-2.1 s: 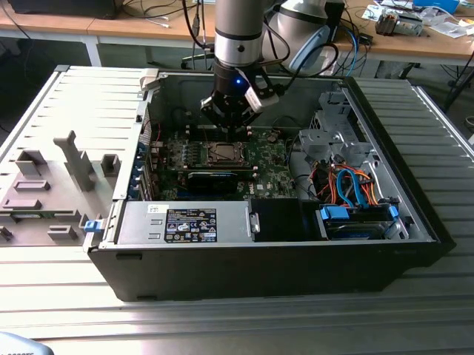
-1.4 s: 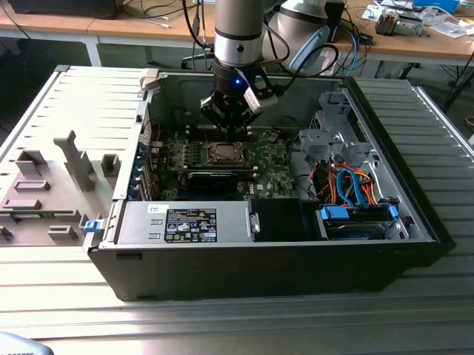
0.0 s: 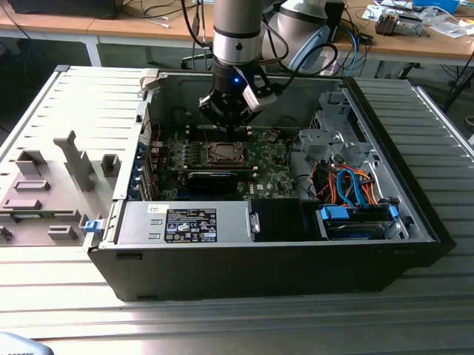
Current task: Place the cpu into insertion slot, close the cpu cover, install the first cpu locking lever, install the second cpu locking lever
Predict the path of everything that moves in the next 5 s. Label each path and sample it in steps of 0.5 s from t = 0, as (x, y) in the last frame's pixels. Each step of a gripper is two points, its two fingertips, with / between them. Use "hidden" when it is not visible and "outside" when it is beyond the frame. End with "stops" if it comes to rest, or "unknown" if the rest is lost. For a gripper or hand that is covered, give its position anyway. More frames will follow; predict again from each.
gripper: (230, 141)/(229, 141) (229, 141)/(229, 141) (229, 141)/(228, 141) (228, 141)/(228, 141) (228, 141)/(227, 141) (227, 141)/(227, 141) (226, 141)/(226, 141) (223, 139)/(223, 139) (222, 139)/(222, 139) (219, 139)/(219, 139) (214, 138)/(214, 138)

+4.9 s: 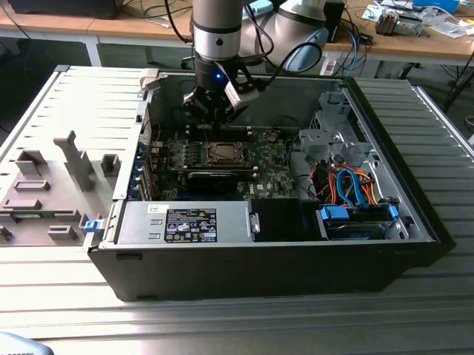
thin metal CPU locking lever: (205, 135) (205, 135) (205, 135) (205, 135) (205, 135) (205, 135) (208, 135) (212, 135) (215, 135) (219, 135) (221, 135)
gripper: (215, 138)/(215, 138) (210, 138)/(210, 138) (201, 137)/(201, 137) (197, 135)/(196, 135) (195, 132)/(195, 132) (195, 128)/(195, 128) (195, 124)/(195, 124) (199, 125)/(199, 125) (204, 125)/(204, 125) (209, 125)/(208, 125) (209, 125)/(209, 125)

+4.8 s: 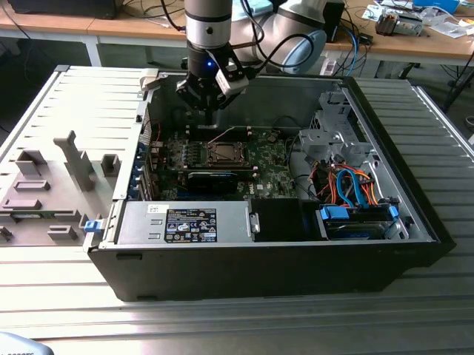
gripper: (209, 125)/(209, 125) (209, 125)/(209, 125) (209, 126)/(209, 126) (209, 128)/(209, 128) (210, 133)/(210, 133) (213, 135)/(212, 135) (214, 137)/(214, 137) (218, 138)/(217, 138) (221, 139)/(221, 139) (226, 141)/(226, 141) (230, 142)/(230, 142)

